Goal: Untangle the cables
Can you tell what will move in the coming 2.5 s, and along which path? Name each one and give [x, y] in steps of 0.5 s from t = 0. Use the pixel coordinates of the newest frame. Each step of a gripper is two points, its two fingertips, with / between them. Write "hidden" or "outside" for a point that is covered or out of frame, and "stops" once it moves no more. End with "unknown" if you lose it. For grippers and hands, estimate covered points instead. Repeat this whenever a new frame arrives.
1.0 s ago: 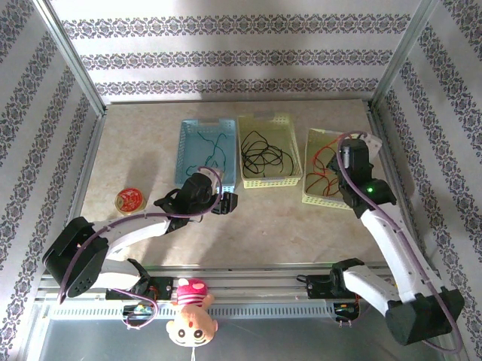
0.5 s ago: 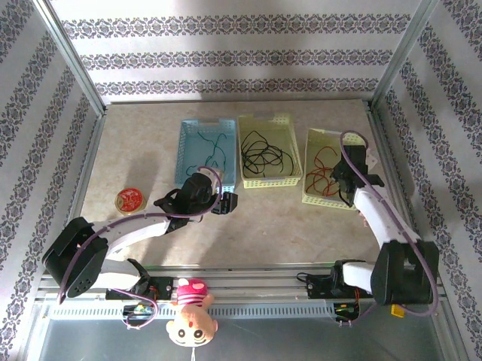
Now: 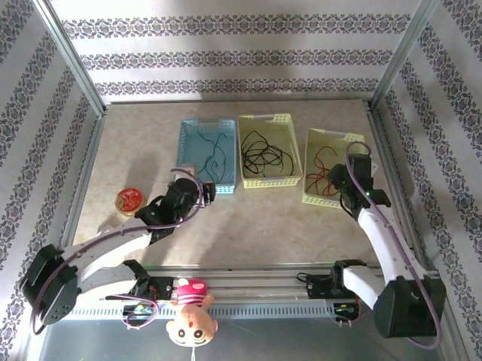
robot's left gripper: [187, 182]/[210, 184] [121, 176]/[151, 168] [115, 193]/[141, 185] [129, 176]/[155, 173] [139, 173]/[165, 172] [139, 170]/[165, 169]
robot's right gripper: [336, 173]/[348, 183] [324, 173]/[353, 180] [325, 172]/[352, 177] [315, 161]/[340, 162] stops

